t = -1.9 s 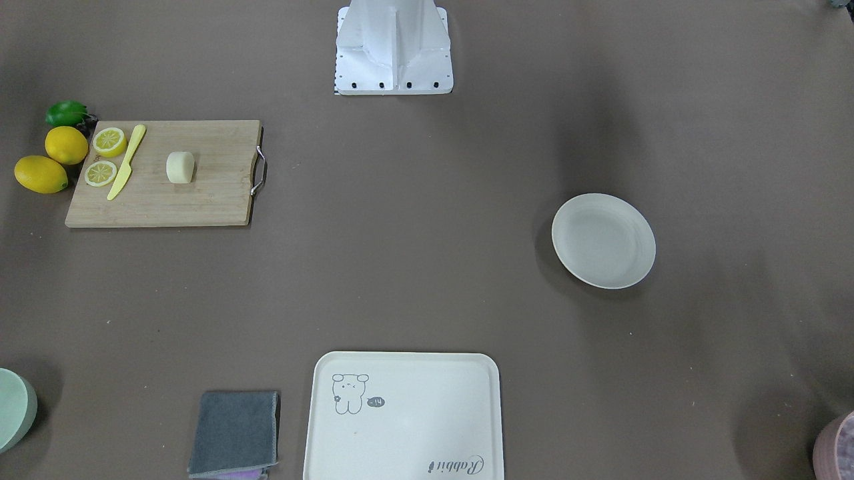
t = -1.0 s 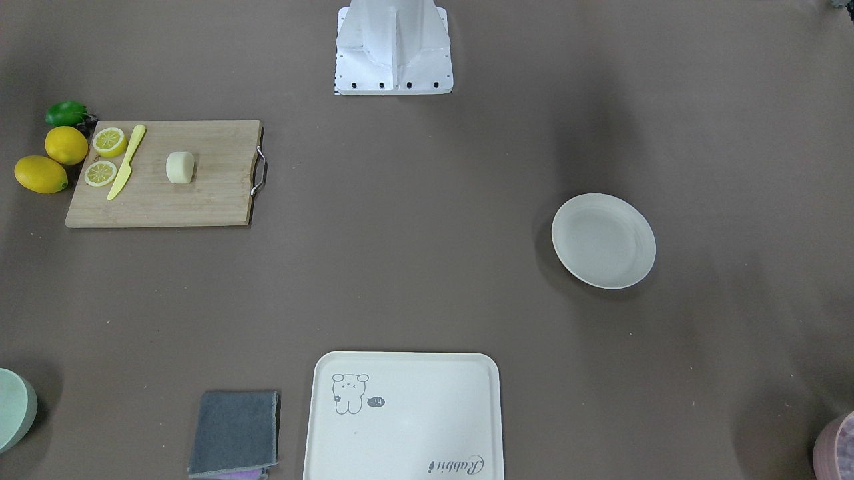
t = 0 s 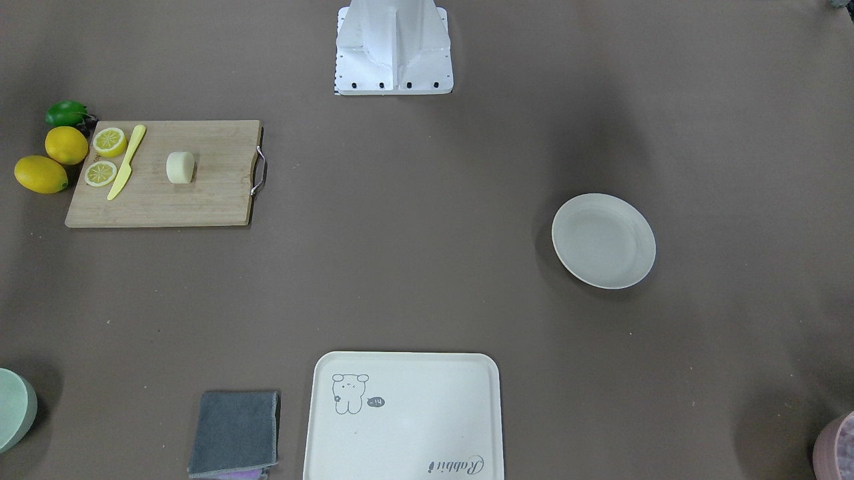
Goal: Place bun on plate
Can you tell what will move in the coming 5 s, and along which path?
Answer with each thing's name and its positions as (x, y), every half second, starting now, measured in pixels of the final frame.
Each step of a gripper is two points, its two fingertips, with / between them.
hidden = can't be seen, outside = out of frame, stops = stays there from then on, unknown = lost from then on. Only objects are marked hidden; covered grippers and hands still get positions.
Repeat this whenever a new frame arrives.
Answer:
round white plate: (603, 241) (603, 241) (603, 241) (603, 241) (603, 241) (603, 241) (596, 242) (557, 244) (497, 235) (431, 224) (407, 223)
robot's left gripper: outside outside outside/(853, 199) (796, 233)/(747, 223) (706, 240)/(668, 230) (655, 237)/(623, 227) (638, 237)/(615, 230) (602, 240)/(601, 240) (550, 246)/(549, 246) (472, 224)/(470, 224) (456, 214)/(450, 213)
robot's right gripper: outside outside outside (14, 190)/outside (102, 199)/(49, 203) (124, 199)/(73, 203) stops

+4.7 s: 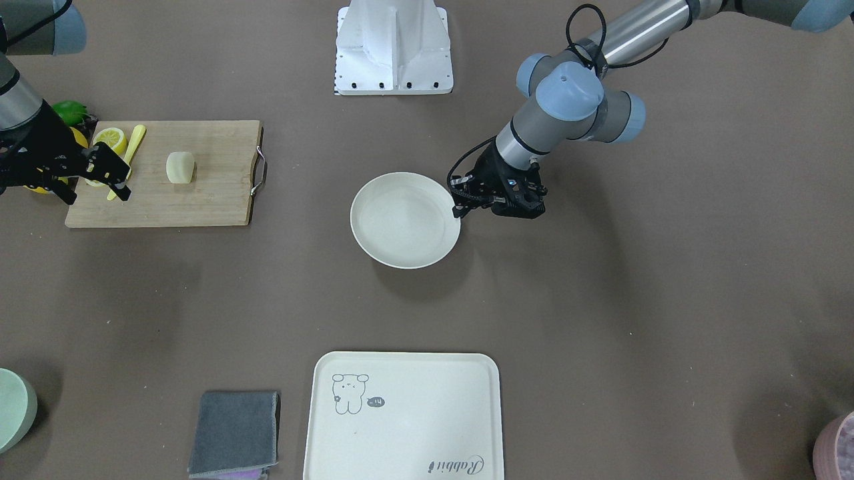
pale steamed bun: (180, 167) (180, 167) (180, 167) (179, 167) (180, 167) (196, 171) (246, 179) (308, 191) (369, 203) (420, 214) (420, 219)
robot's left gripper: (458, 216)/(457, 216) (468, 216)/(444, 212) (546, 239)/(504, 233) (648, 261)/(602, 253) (662, 261)/(615, 253) (672, 262)/(626, 255) (824, 269)/(768, 261) outside outside outside outside
robot's right gripper: (126, 197)/(76, 201) (136, 196)/(86, 199) (180, 188)/(134, 190) (196, 174)/(151, 176) (191, 169)/(158, 171) (197, 173)/(191, 174) (248, 183)/(244, 184) (320, 189)/(316, 189) (402, 206)/(393, 205) (430, 211)/(396, 208) (433, 217)/(385, 213)

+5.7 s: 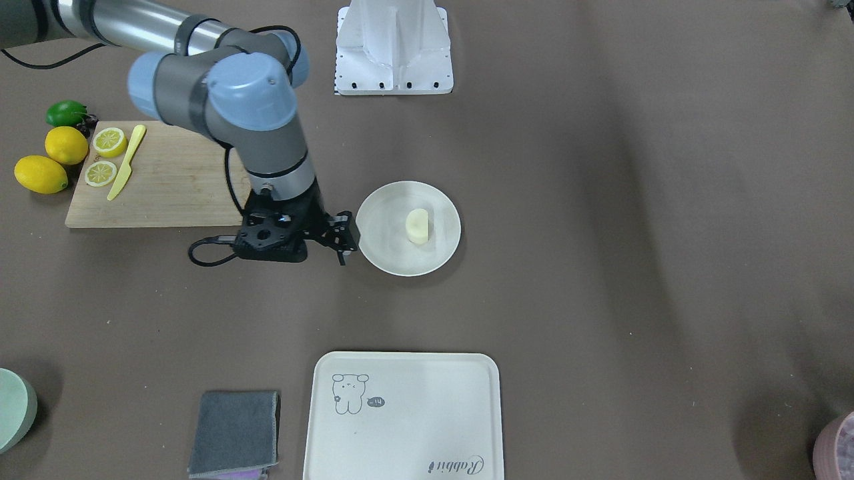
robot's right gripper: (344, 261)/(290, 257) (222, 256)/(163, 256) (65, 228)/(3, 231) outside outside outside stops

